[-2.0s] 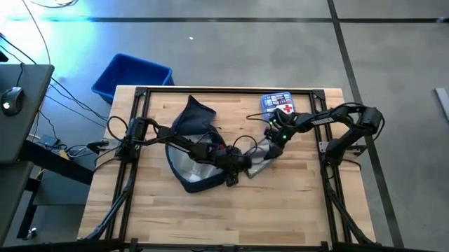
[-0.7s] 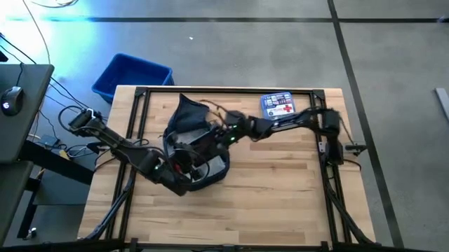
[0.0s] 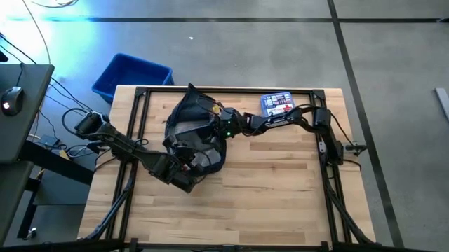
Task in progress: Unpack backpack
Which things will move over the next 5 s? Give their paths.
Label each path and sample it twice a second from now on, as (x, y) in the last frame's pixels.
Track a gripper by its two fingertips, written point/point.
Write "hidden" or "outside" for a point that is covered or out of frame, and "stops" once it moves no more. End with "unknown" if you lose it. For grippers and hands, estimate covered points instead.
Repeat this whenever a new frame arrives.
blue first aid kit: (278, 106) (278, 106) (278, 106) (278, 106) (277, 107) (270, 113) (264, 126) (257, 139) (252, 145) (238, 139) (224, 134)
flat grey and black pouch: (196, 142) (199, 147) (198, 148) (199, 150) stops
robot's left gripper: (195, 145)/(195, 145) (199, 154)/(200, 156) (197, 153)/(198, 155) (200, 152)/(201, 154) (202, 152)/(203, 153) (227, 151)/(227, 151) (240, 151)/(240, 151) (239, 159)/(239, 159) (240, 156)/(240, 156) (240, 153)/(240, 153) (209, 125)/(209, 125)
robot's right gripper: (202, 142)/(203, 139) (204, 145)/(203, 138) (206, 129)/(208, 122) (209, 142)/(208, 136) (258, 106)/(260, 102) (272, 117)/(275, 113) (265, 130)/(267, 126) (271, 147)/(277, 143) (261, 146)/(265, 144) (259, 146)/(260, 144) (244, 133)/(243, 131)

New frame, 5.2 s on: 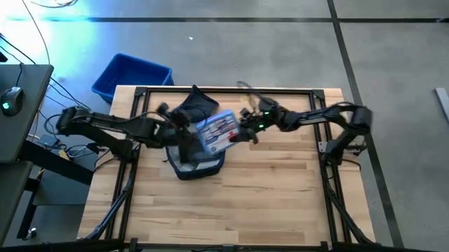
navy blue backpack: (195, 138) (195, 138) (195, 138) (195, 139) (197, 137) (200, 135) (200, 134) (200, 133) (200, 132) (204, 127) (205, 123)
blue first aid kit: (219, 132) (201, 145) (201, 147) (202, 148) (204, 145) (206, 142) (206, 142) (206, 142) (206, 142) (208, 137) (213, 129)
flat grey and black pouch: (198, 151) (198, 151) (198, 151) (198, 151) hidden hidden hidden (201, 143) (202, 142) (203, 138) hidden
robot's left gripper: (190, 113)/(191, 113) (181, 89)/(185, 92) (192, 94)/(196, 97) (200, 102)/(201, 102) (209, 111)/(209, 111) (206, 136)/(206, 136) (205, 125)/(206, 127) (195, 99)/(201, 108) (200, 101)/(202, 105) (210, 107)/(210, 107) (209, 125)/(209, 125)
robot's right gripper: (230, 140)/(228, 137) (210, 151)/(210, 149) (212, 154)/(212, 152) (214, 157)/(214, 154) (217, 149)/(217, 147) (217, 150)/(217, 147) (218, 150)/(218, 148) (217, 152)/(217, 150) (217, 152)/(217, 149) (219, 144)/(219, 143) (220, 135)/(221, 132)

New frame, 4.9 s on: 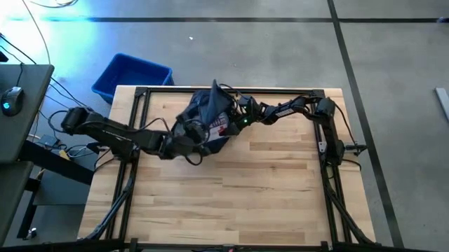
navy blue backpack: (206, 122) (205, 125) (203, 127) (203, 127) (203, 128) (200, 129) (200, 133) (203, 137) (204, 137) (204, 137) (208, 138)
robot's left gripper: (210, 124)/(210, 124) (204, 123)/(204, 123) (199, 123)/(199, 123) (197, 124)/(197, 124) (201, 121)/(201, 121) (207, 129)/(207, 129) (212, 143)/(212, 143) (219, 152)/(219, 155) (224, 163)/(223, 172) (190, 156)/(189, 164) (222, 164)/(222, 165)
robot's right gripper: (220, 134)/(221, 132) (220, 133)/(221, 130) (220, 135)/(221, 127) (227, 139)/(225, 126) (232, 162)/(225, 151) (217, 151)/(214, 137) (221, 148)/(218, 134) (245, 145)/(244, 130) (252, 165)/(249, 150) (252, 171)/(249, 156) (251, 173)/(248, 158)

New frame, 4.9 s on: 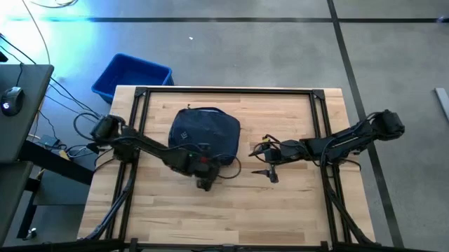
navy blue backpack: (204, 137) (223, 143) (234, 154) (236, 158) (242, 157) (247, 156) stops
robot's left gripper: (214, 163)/(214, 165) (253, 159)/(253, 160) (240, 178)/(238, 186) (210, 178)/(209, 186) (219, 177)/(219, 180) (233, 181)/(233, 181) (235, 185)/(235, 185) (235, 185)/(235, 185) (233, 186)/(233, 186) (233, 186)/(233, 186) (227, 183)/(227, 183)
robot's right gripper: (251, 172)/(248, 157) (249, 168)/(248, 153) (250, 170)/(250, 154) (256, 186)/(252, 170) (261, 199)/(257, 183) (243, 206)/(240, 192) (231, 191)/(233, 183) (231, 193)/(231, 193) (238, 196)/(238, 196) (236, 193)/(236, 193) (242, 185)/(242, 185)

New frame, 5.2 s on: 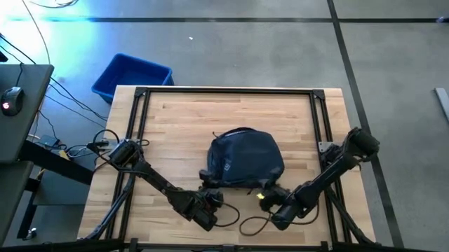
robot's left gripper: (222, 180)/(222, 180) (223, 180)/(223, 180) (224, 182)/(224, 182) (224, 182)/(224, 182) (223, 181)/(223, 181) (223, 181)/(223, 181) (223, 181)/(223, 181) (223, 181)/(223, 181) (214, 174)/(214, 174) (209, 165)/(210, 167) (232, 190)/(232, 196)
robot's right gripper: (253, 180)/(253, 180) (252, 199)/(252, 199) (238, 193)/(237, 182) (238, 189)/(238, 189) (239, 191)/(239, 191) (239, 195)/(238, 186) (236, 193)/(236, 188) (235, 190)/(235, 188) (257, 184)/(257, 184) (258, 205)/(258, 205) (249, 203)/(249, 203)

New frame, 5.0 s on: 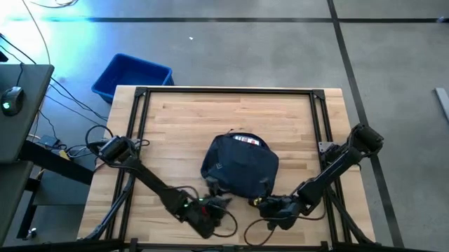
navy blue backpack: (240, 165) (241, 170) (239, 168) (240, 172) (244, 179) (246, 182) (246, 182) (245, 181) (241, 173) (237, 175) (236, 178)
blue first aid kit: (243, 154) (244, 158) (242, 156) (245, 160) (250, 167) (253, 172) (253, 172) (253, 170) (252, 165) (249, 170) (248, 176)
robot's left gripper: (232, 190)/(232, 196) (251, 194)/(250, 201) (240, 199)/(240, 199) (219, 174)/(219, 176) (238, 203)/(238, 209) (249, 211)/(247, 219) (250, 215)/(250, 223) (248, 215)/(248, 216) (232, 207)/(232, 207) (218, 193)/(219, 198) (244, 212)/(243, 219)
robot's right gripper: (249, 203)/(249, 203) (261, 214)/(261, 214) (277, 193)/(277, 193) (265, 211)/(265, 211) (248, 211)/(248, 211) (253, 211)/(253, 211) (255, 208)/(255, 208) (264, 215)/(264, 215) (284, 188)/(284, 188) (251, 215)/(251, 215) (247, 210)/(247, 210)

